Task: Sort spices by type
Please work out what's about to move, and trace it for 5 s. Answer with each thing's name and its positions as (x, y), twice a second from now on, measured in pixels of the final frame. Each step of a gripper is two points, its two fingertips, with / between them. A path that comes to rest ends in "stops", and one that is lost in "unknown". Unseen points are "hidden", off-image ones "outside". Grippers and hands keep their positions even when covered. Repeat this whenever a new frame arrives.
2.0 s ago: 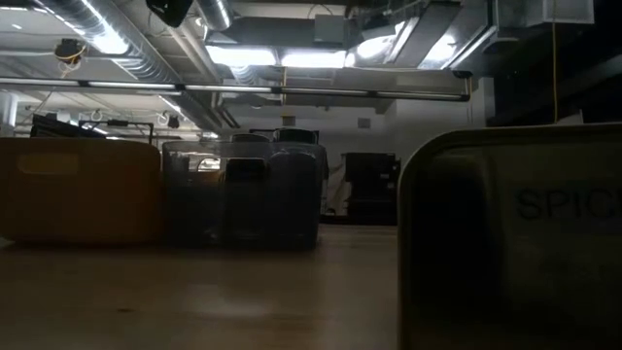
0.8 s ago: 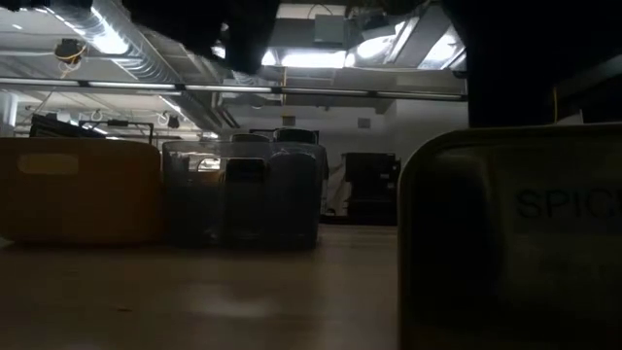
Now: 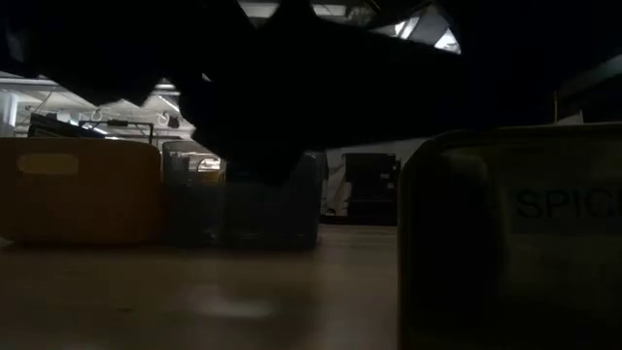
smoked paprika tin with red lid: (530, 248) (505, 232) (496, 226) (507, 238) (525, 253) (531, 254) (521, 255) (508, 242) (497, 220) (486, 198) (452, 187)
left gripper: (496, 87)/(466, 102) (482, 60)/(453, 88) outside (459, 112)/(442, 156) (484, 146)/(459, 228) (482, 182)/(443, 239) (477, 196)/(432, 249) (458, 227)/(409, 263) (431, 272)/(378, 281) (404, 317)/(348, 299) (340, 335)/(311, 306)
right gripper: (481, 199)/(620, 194) (488, 178)/(620, 174) (496, 160)/(620, 156) (505, 175)/(620, 170) (535, 204)/(620, 204) outside outside outside outside (544, 78)/(617, 117) (518, 65)/(590, 102)

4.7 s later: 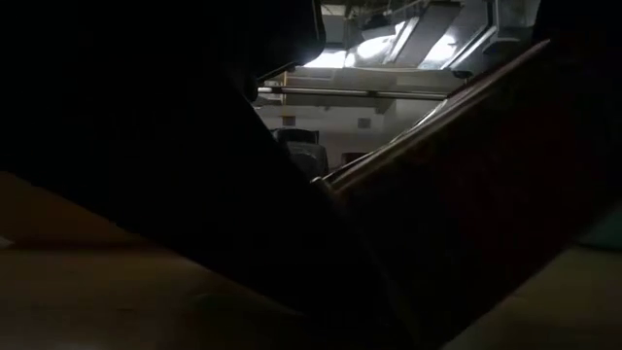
smoked paprika tin with red lid: (481, 190) (432, 186) (386, 175) (338, 148) (306, 141) (280, 123) (256, 113) (237, 114) (249, 113) (266, 113) (280, 117)
left gripper: (394, 335)/(335, 306) (305, 335)/(295, 306) (222, 330)/(257, 305) (184, 312)/(237, 303) (159, 307)/(226, 304) (138, 310)/(222, 303) (122, 322)/(222, 302) (108, 337)/(222, 303) (141, 329)/(222, 303) (173, 320)/(222, 303) (187, 319)/(222, 301)
right gripper: (544, 78)/(617, 117) (501, 56)/(571, 92) (458, 33)/(521, 67) (393, 8)/(449, 31) (336, 0)/(400, 15) (283, 0)/(360, 15) (246, 0)/(334, 13) (227, 0)/(323, 10) (240, 0)/(329, 10) (257, 1)/(337, 13) (267, 5)/(340, 19)

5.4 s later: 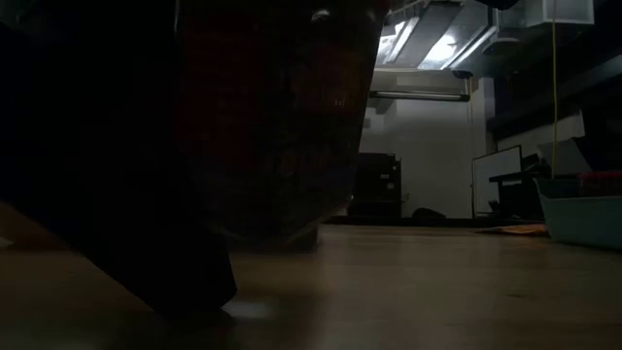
smoked paprika tin with red lid: (277, 115) (249, 175) (294, 194) (294, 194) (294, 194) (294, 194) (294, 194) (294, 194) (291, 194) (270, 193) (255, 193)
left gripper: (177, 317)/(222, 301) (56, 294)/(112, 286) (27, 268)/(0, 243) outside outside outside outside outside outside outside outside
right gripper: (262, 5)/(335, 19) (262, 34)/(301, 53) (231, 68)/(272, 78) outside outside outside outside outside (290, 96)/(386, 107) (258, 102)/(355, 114) (243, 102)/(342, 113)

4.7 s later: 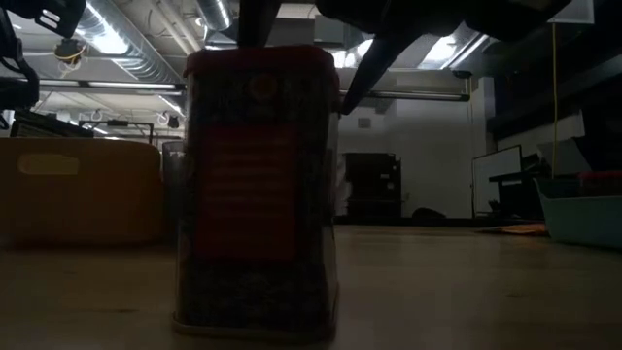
smoked paprika tin with red lid: (259, 193) (253, 193) (253, 193) (253, 193) (240, 192) (214, 191) (198, 192) stops
left gripper: outside outside outside outside (133, 51)/(122, 42) (129, 78)/(118, 72) (131, 85)/(121, 79) stops
right gripper: (246, 102)/(344, 114) (241, 102)/(340, 112) (241, 102)/(340, 112) (241, 102)/(342, 111) (228, 94)/(332, 104) (211, 75)/(286, 86) (216, 60)/(231, 64) (227, 59)/(242, 62) (259, 51)/(272, 54) (260, 41)/(298, 54) (211, 35)/(314, 74)

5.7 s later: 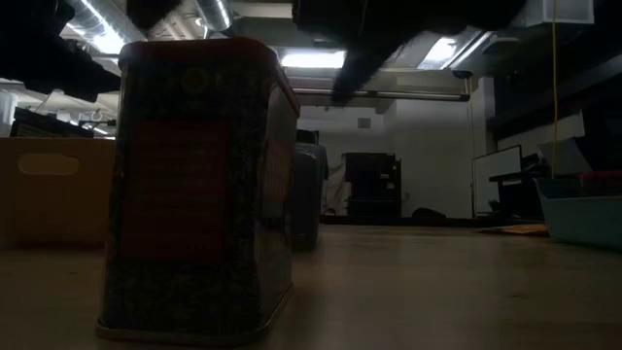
smoked paprika tin with red lid: (198, 192) (198, 192) (171, 190) (167, 190) (167, 190) (171, 190) (191, 178) (214, 166) (242, 152) (309, 130) (343, 141)
left gripper: (131, 85)/(121, 79) (128, 89)/(112, 76) (126, 92)/(104, 73) stops
right gripper: (138, 27)/(338, 102) (111, 116)/(305, 184) (99, 139)/(244, 177) (97, 141)/(243, 177) (143, 164)/(301, 196) (144, 170)/(304, 200) (167, 164)/(311, 194) (194, 157)/(318, 186) (224, 149)/(330, 177) (283, 113)/(378, 135) (297, 88)/(397, 99)

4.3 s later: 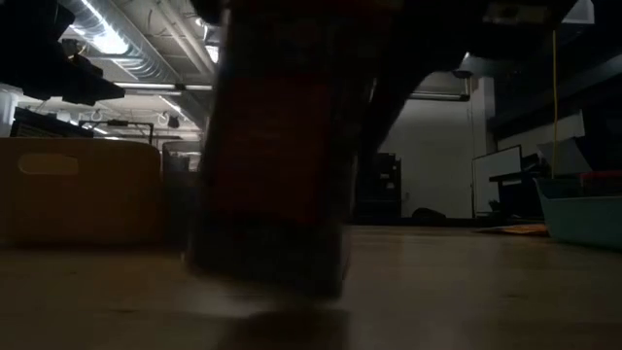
smoked paprika tin with red lid: (286, 138) (336, 122) (350, 163) (183, 168) (83, 170) (83, 170) (83, 170) (83, 170) (72, 170) (66, 170) (65, 170)
right gripper: (267, 131)/(362, 160) (301, 92)/(397, 107) (292, 83)/(397, 89) (236, 48)/(330, 66) (209, 29)/(273, 49) (217, 33)/(233, 40) (186, 28)/(202, 38) (168, 24)/(184, 36) (131, 47)/(159, 59) (57, 62)/(149, 102) (38, 71)/(154, 119)

